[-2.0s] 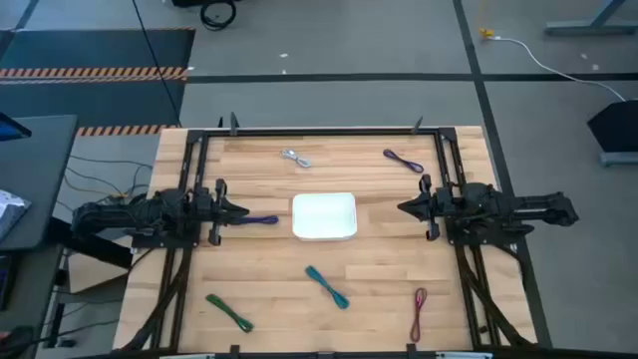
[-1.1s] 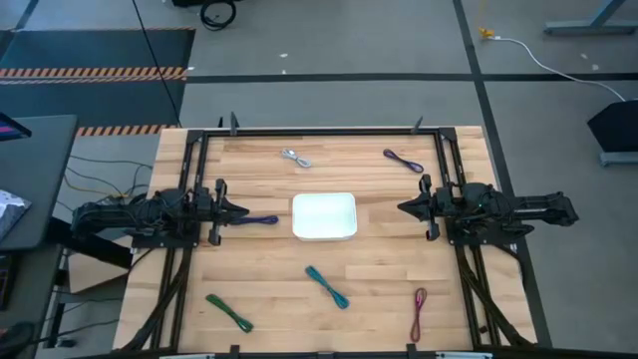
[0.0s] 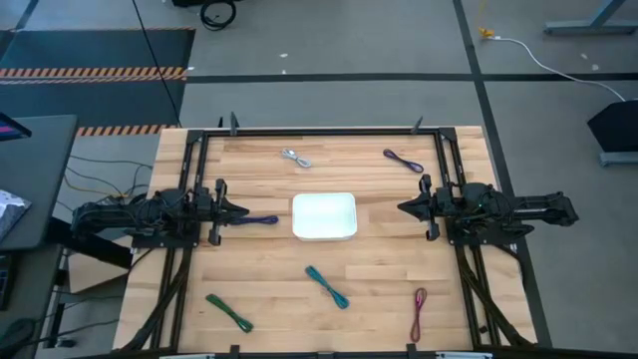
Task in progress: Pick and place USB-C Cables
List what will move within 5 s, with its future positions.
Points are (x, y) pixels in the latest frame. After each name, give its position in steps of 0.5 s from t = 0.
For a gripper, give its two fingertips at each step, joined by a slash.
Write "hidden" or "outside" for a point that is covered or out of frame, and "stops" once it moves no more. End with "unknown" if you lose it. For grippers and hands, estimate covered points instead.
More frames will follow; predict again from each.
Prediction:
robot's left gripper: (250, 212)/(250, 213) (250, 212)/(250, 213) (250, 212)/(250, 213) (250, 212)/(250, 213) (249, 211)/(249, 212) (248, 209)/(247, 210) (247, 206)/(247, 208) (246, 196)/(246, 204) (246, 185)/(251, 201) (250, 204)/(254, 220) (248, 210)/(251, 226)
robot's right gripper: (398, 207)/(398, 206) (398, 207)/(398, 206) (398, 207)/(398, 206) (398, 207)/(398, 206) (398, 207)/(398, 206) (406, 197)/(406, 196) (411, 193)/(411, 192) (403, 188)/(403, 187) (400, 184)/(401, 182) (396, 191)/(399, 180) (396, 192)/(400, 178)

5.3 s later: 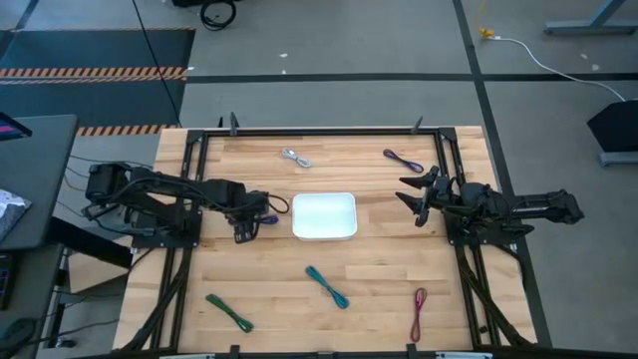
navy blue coiled cable: (253, 220) (253, 220) (254, 220) (259, 210) (278, 194) (305, 193) (320, 203) (323, 210) (324, 217) stops
robot's left gripper: (248, 211)/(251, 226) (248, 214)/(251, 227) (249, 217)/(251, 227) (249, 218)/(249, 219) (272, 193)/(273, 195) (300, 202)/(301, 203) (318, 206)/(318, 207) (316, 208)/(317, 211) (317, 205)/(317, 212) (326, 228)/(325, 236) (329, 259)/(326, 268)

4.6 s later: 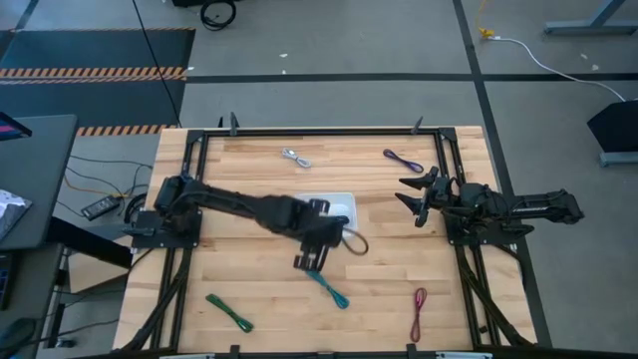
teal coiled cable: (327, 287) (327, 287) (327, 287) (327, 287) (327, 286) (329, 282) (334, 276) (340, 255) (345, 230) (347, 219) (337, 218)
robot's left gripper: (325, 236)/(324, 245) (329, 264)/(326, 273) (322, 279)/(318, 286) (327, 269)/(322, 280) (323, 276)/(317, 287) (322, 273)/(321, 276) (325, 273)/(324, 274) (331, 249)/(331, 250) (334, 223)/(334, 225) (336, 218)/(336, 219) (326, 216)/(326, 218)
robot's right gripper: (395, 193)/(399, 180) (394, 203)/(395, 190) (393, 205)/(394, 193) (393, 206)/(393, 193) (392, 206)/(393, 194) (392, 206)/(393, 194) stops

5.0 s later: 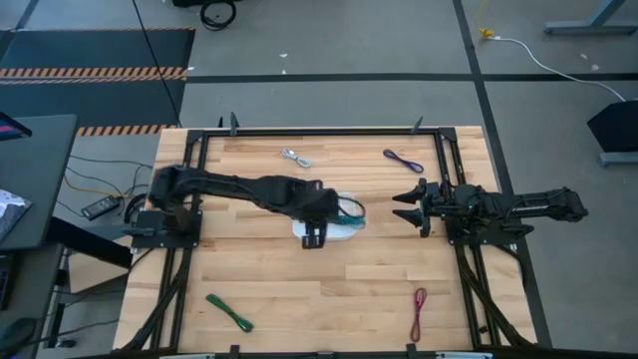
teal coiled cable: (337, 218) (320, 205) (322, 219) stops
robot's left gripper: (326, 216)/(326, 218) (312, 209)/(312, 210) (315, 210)/(316, 216) (315, 219)/(315, 227) (280, 274)/(278, 284) (250, 310)/(245, 319) (246, 310)/(243, 319) (236, 318)/(233, 328) (237, 311)/(234, 320) (255, 302)/(254, 304) (306, 280)/(305, 281)

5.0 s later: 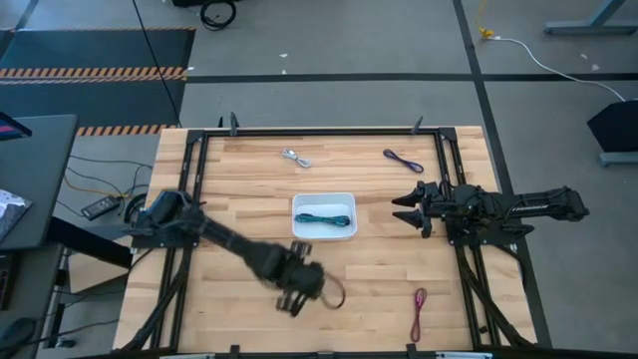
robot's left gripper: (306, 280)/(305, 281) (324, 234)/(323, 236) (328, 213)/(328, 214) (330, 206)/(330, 208) (333, 208)/(332, 212) (331, 204)/(331, 211) (350, 186)/(349, 194) (339, 166)/(339, 174) (313, 145)/(314, 153) (302, 156)/(303, 164) (292, 157)/(293, 165)
robot's right gripper: (392, 214)/(392, 202) (392, 214)/(392, 202) (392, 214)/(392, 202) (392, 215)/(391, 202) (391, 215)/(391, 202) (391, 214)/(391, 201) (392, 186)/(397, 173) (376, 162)/(384, 150) (373, 151)/(381, 139) (377, 154)/(385, 143) (386, 157)/(393, 145)

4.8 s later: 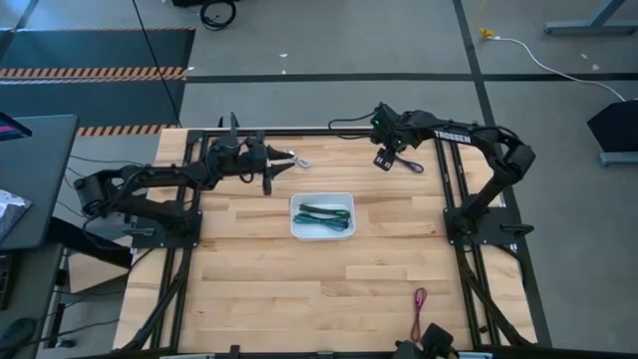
purple coiled cable: (404, 161) (404, 161) (404, 161) (404, 161) (404, 161) (403, 161) (400, 164) (382, 163) (345, 179) (328, 195) (327, 202)
robot's right gripper: (383, 156)/(391, 144) (391, 160)/(399, 149) (401, 161)/(409, 150) (406, 172)/(413, 160) (410, 170)/(416, 160) (411, 171)/(417, 161) (411, 170)/(411, 170) (397, 170)/(397, 169) (356, 178)/(356, 178) (338, 207)/(338, 207) (339, 215)/(339, 212)

